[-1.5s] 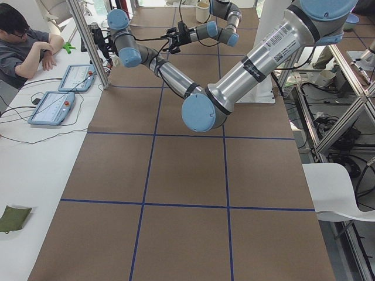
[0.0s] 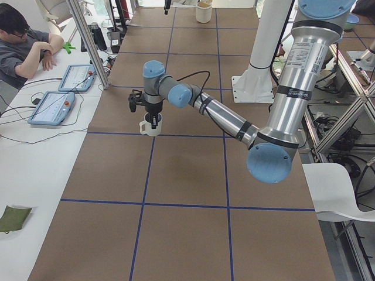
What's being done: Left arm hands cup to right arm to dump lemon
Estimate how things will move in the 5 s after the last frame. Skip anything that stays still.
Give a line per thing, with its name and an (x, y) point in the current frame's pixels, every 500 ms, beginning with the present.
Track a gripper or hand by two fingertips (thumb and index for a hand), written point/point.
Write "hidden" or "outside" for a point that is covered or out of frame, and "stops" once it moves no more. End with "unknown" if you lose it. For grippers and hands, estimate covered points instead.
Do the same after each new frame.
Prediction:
white mug: (152, 125) (163, 134) (174, 143) (181, 149) (182, 151) (183, 153) (183, 153) (183, 153) hidden hidden hidden
human hand on the left: (50, 47)/(53, 53) (50, 47)/(53, 53) (50, 47)/(53, 53) (50, 47)/(53, 53) (50, 47)/(53, 53) (50, 47)/(53, 53) (50, 47)/(53, 53) (50, 47)/(53, 53) (38, 43)/(42, 48) (22, 37)/(26, 41) (19, 36)/(23, 40)
robot's left gripper: (153, 128)/(153, 127) (168, 143)/(168, 143) (176, 149)/(176, 149) (182, 153)/(183, 152) (182, 162)/(185, 155) (170, 158)/(177, 145) (155, 152)/(163, 138) (138, 171)/(147, 154) (146, 202)/(157, 183) (154, 210)/(163, 191) (155, 208)/(164, 188)
robot's right gripper: (166, 14)/(165, 10) (175, 11)/(174, 6) (183, 1)/outside (184, 1)/outside (185, 1)/outside (186, 1)/outside outside outside outside stops

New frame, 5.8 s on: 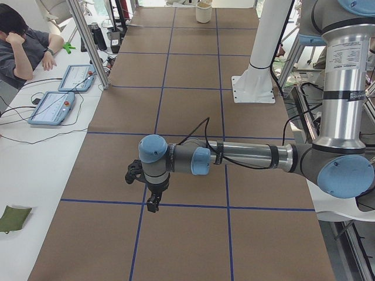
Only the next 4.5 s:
human hand on the left: (19, 36)/(23, 39) (13, 35)/(12, 36) (9, 34)/(3, 34) (8, 34)/(1, 33) (7, 34)/(1, 33) (7, 35)/(1, 33) (13, 34)/(11, 34) (20, 32)/(25, 34) (33, 38)/(38, 41) (46, 44)/(50, 48)

